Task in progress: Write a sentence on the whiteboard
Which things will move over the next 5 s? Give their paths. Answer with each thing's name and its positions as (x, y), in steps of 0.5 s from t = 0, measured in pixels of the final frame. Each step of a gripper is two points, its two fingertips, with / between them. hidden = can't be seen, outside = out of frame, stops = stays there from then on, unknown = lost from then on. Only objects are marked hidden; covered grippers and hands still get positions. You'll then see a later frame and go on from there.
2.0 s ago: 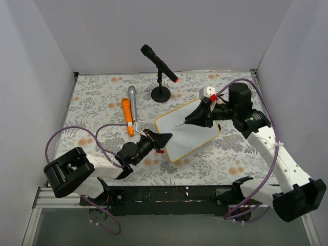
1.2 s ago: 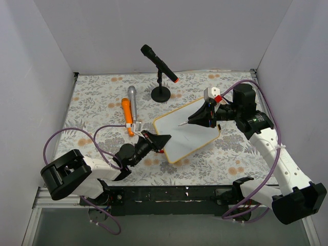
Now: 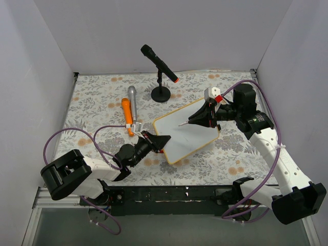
yellow-framed whiteboard: (187, 129) (187, 129) (187, 129) (188, 129) (191, 129) (195, 126) (195, 127) (196, 126) stops
white marker with red tip: (193, 120) (193, 120) (191, 119) (188, 117) stops
robot's left gripper: (170, 135)/(170, 135) (170, 135)/(170, 135) (170, 135)/(170, 135) (171, 134)/(171, 134) (174, 133)/(174, 133) (177, 131)/(178, 131) stops
robot's right gripper: (188, 120)/(188, 118) (188, 120)/(188, 118) (186, 119)/(186, 117) (181, 118)/(181, 116) stops

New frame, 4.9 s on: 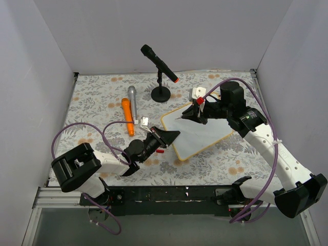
white marker with red tip: (189, 115) (189, 115) (189, 114) (189, 113) (188, 114) (187, 115) (187, 118) (188, 120) (190, 122) (189, 126) (188, 122)
robot's right gripper: (181, 116)/(181, 114) (181, 116)/(181, 114) (182, 114)/(182, 112) (181, 113)/(182, 112) (180, 114)/(181, 113) (179, 115)/(180, 114) (179, 118)/(179, 117) (182, 120)/(182, 118) (183, 122)/(183, 121) (181, 127)/(182, 125) (181, 122)/(181, 120)

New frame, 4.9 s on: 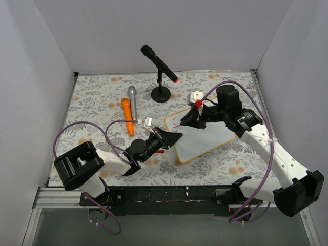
yellow-framed whiteboard: (200, 129) (198, 134) stops
white marker with red tip: (187, 122) (194, 120) (193, 124) (194, 123) (194, 121) (194, 123) (194, 125) (194, 123) (194, 119) (195, 121) (195, 124)
robot's right gripper: (180, 122)/(180, 121) (187, 121)/(187, 119) (187, 124)/(187, 122) (187, 123)/(187, 121) (187, 121)/(187, 119) (186, 120)/(187, 119) (187, 125)/(187, 124) (187, 122)/(187, 121) (187, 119)/(187, 117) (189, 124)/(189, 122) (188, 124)/(188, 122)

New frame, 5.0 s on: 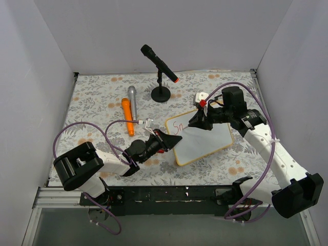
white marker with red tip: (195, 124) (196, 122) (197, 121) (198, 120) (200, 119) (201, 117) (201, 115) (200, 117) (200, 119) stops
robot's right gripper: (188, 124)/(188, 122) (187, 118)/(188, 117) (189, 118)/(190, 117) (192, 125)/(193, 123) (194, 119)/(195, 117) (195, 117)/(195, 115) (194, 114)/(194, 112) (194, 117)/(194, 115) (194, 119)/(194, 117) stops

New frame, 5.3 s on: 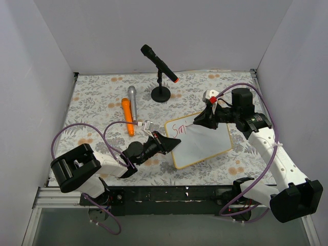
white marker with red tip: (200, 121) (201, 121) (202, 125) (202, 119) (202, 114) (203, 119) (204, 122) (205, 120) stops
robot's right gripper: (193, 121)/(194, 120) (194, 121)/(194, 120) (195, 127)/(195, 125) (196, 118)/(196, 116) (195, 113)/(196, 112) (196, 119)/(196, 118) (198, 125)/(198, 123) (198, 121)/(199, 119) (200, 119)/(200, 118) stops

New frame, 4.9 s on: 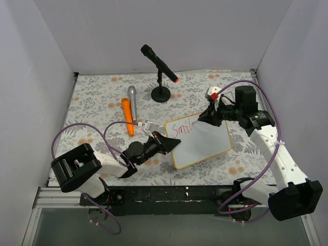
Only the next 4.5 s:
white marker with red tip: (205, 117) (206, 120) (207, 122) (209, 121) (211, 121) (210, 122) (209, 121) (209, 120) (210, 117) (212, 111)
robot's left gripper: (180, 140)/(181, 140) (180, 140)/(181, 140) (180, 140)/(181, 140) (179, 142)/(179, 142) (177, 140)/(177, 140) (175, 141)/(175, 141) stops
robot's right gripper: (198, 118)/(199, 116) (198, 120)/(198, 118) (200, 123)/(200, 122) (203, 115)/(204, 114) (205, 121)/(205, 119) (204, 122)/(205, 120) (203, 121)/(203, 119) (202, 120)/(203, 118) (205, 116)/(206, 114) (206, 109)/(207, 108)

